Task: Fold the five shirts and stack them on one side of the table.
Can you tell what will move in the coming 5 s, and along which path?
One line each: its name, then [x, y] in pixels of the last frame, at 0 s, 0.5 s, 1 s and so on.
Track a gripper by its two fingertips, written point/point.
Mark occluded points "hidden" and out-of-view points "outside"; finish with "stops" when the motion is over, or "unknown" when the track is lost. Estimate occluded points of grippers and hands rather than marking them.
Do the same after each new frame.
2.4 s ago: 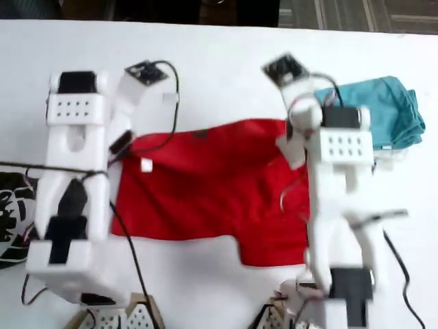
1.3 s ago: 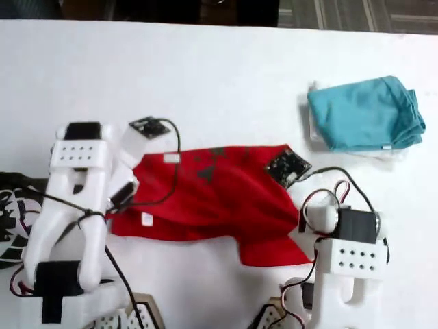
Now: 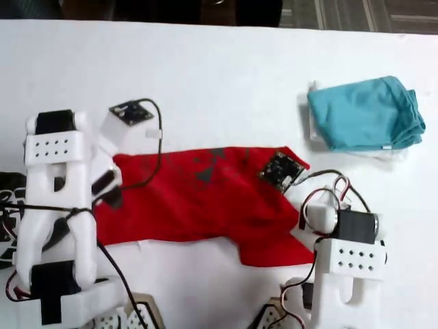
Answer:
red shirt: [207, 200] [207, 200] [207, 200] [209, 190] [207, 154] [207, 154] [207, 154] [207, 154] [206, 153] stops
left gripper: [118, 207]/[94, 198] [115, 185]/[107, 182] [132, 182]/[116, 176] [133, 171]/[118, 165] [133, 139]/[119, 134] [116, 113]/[105, 115] [106, 123]/[100, 124] [106, 123]/[96, 124] [127, 126]/[105, 125] [124, 124]/[104, 123] [122, 120]/[101, 119]
right gripper: [306, 234]/[328, 215] [309, 215]/[331, 198] [268, 179]/[290, 168] [276, 161]/[295, 154] [266, 126]/[286, 119] [270, 112]/[294, 102] [251, 130]/[279, 116] [255, 135]/[282, 123] [249, 133]/[277, 121] [248, 134]/[275, 122] [258, 130]/[284, 119]

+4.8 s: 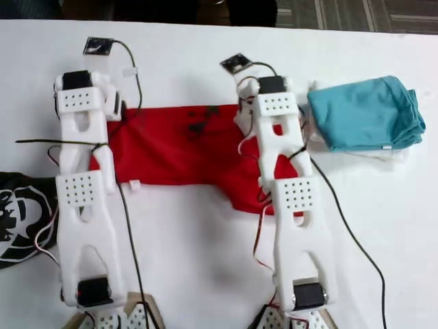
left gripper: [123, 122]/[102, 121] [122, 116]/[100, 116] [124, 117]/[101, 118] [138, 146]/[116, 145] [139, 158]/[117, 157] [132, 160]/[110, 159] [128, 161]/[106, 160] stops
right gripper: [250, 136]/[277, 124] [270, 122]/[295, 112] [284, 123]/[308, 114] [275, 183]/[300, 170] [270, 211]/[294, 197] [267, 218]/[290, 204] [265, 231]/[285, 215] [269, 219]/[282, 209] [280, 201]/[289, 195] [276, 205]/[290, 196] [277, 206]/[294, 196]

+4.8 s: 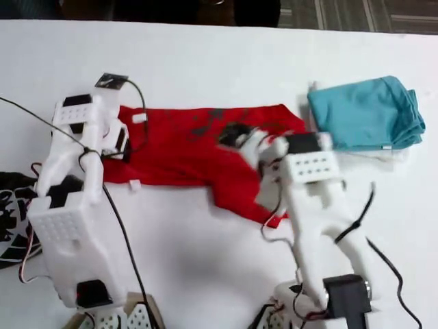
red shirt: [205, 152] [206, 153] [208, 153] [208, 153] [207, 152] [205, 149] [202, 145] [200, 142] stops
left gripper: [128, 162]/[107, 160] [122, 161]/[101, 159] [116, 160]/[94, 158] [117, 159]/[95, 157] [117, 159]/[96, 157] [118, 163]/[97, 161] [119, 168]/[97, 165] stops
right gripper: [273, 207]/[291, 196] [282, 206]/[299, 195] [291, 204]/[308, 194] [277, 216]/[291, 207] [265, 220]/[276, 212] [263, 194]/[272, 188] [260, 167]/[267, 163] [263, 141]/[270, 139] [263, 129]/[270, 126] [246, 136]/[253, 133] [229, 143]/[235, 139]

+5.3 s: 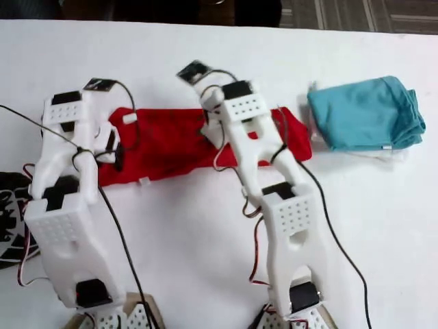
red shirt: [201, 141] [201, 141] [202, 141] [202, 141] [191, 142] [185, 143] [187, 144] [189, 144] [192, 145] stops
left gripper: [120, 171]/[99, 168] [108, 154]/[88, 153] [122, 151]/[93, 151] [128, 150]/[104, 148] [106, 147]/[96, 146] [118, 144]/[113, 144] [163, 142]/[157, 141] [207, 140]/[202, 138] [234, 141]/[228, 138] [228, 123]/[213, 120] [202, 134]/[184, 127]
right gripper: [218, 147]/[225, 143] [223, 134]/[235, 127] [241, 133]/[253, 126] [277, 153]/[288, 148] [306, 195]/[316, 192] [310, 218]/[320, 215] [308, 223]/[318, 221] [307, 228]/[316, 226] stops

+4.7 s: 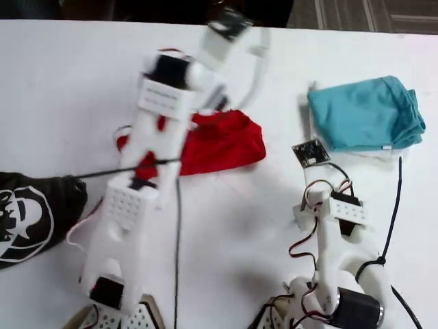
red shirt: [193, 145] [193, 145] [195, 145] [195, 145] [195, 145] [198, 145] [200, 145] [205, 146] [210, 149] stops
left gripper: [220, 110]/[199, 108] [191, 150]/[173, 141] [242, 170]/[223, 156] [209, 134]/[189, 124] [154, 125]/[131, 121] [153, 126]/[138, 123] [153, 127]/[144, 125] [191, 146]/[179, 139] [239, 169]/[220, 156] [188, 135]/[165, 127] [83, 129]/[58, 133]
right gripper: [306, 230]/[315, 228] [306, 230]/[315, 228] [306, 230]/[315, 228] [306, 230]/[315, 228] [306, 230]/[315, 228] [306, 230]/[315, 228] [306, 230]/[315, 228] [306, 230]/[315, 228] [306, 230]/[315, 228] [306, 218]/[316, 215] [240, 197]/[255, 186]

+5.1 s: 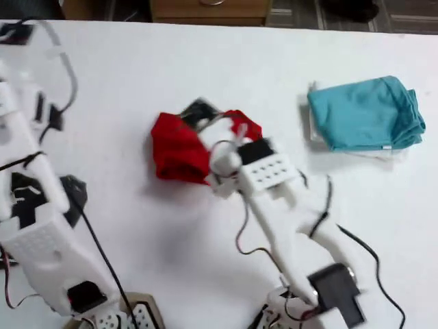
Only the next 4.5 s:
left gripper: [60, 130]/[35, 136] [52, 146]/[26, 152] [48, 152]/[22, 157] [48, 150]/[21, 156] [48, 150]/[21, 156] [48, 148]/[21, 153] [51, 146]/[24, 151] stops
right gripper: [224, 192]/[240, 180] [221, 173]/[234, 163] [226, 160]/[232, 156] [230, 184]/[236, 180] [228, 190]/[241, 182] [252, 163]/[267, 155] [249, 163]/[265, 154] [250, 149]/[259, 144] [250, 121]/[257, 118] [249, 108]/[263, 102]

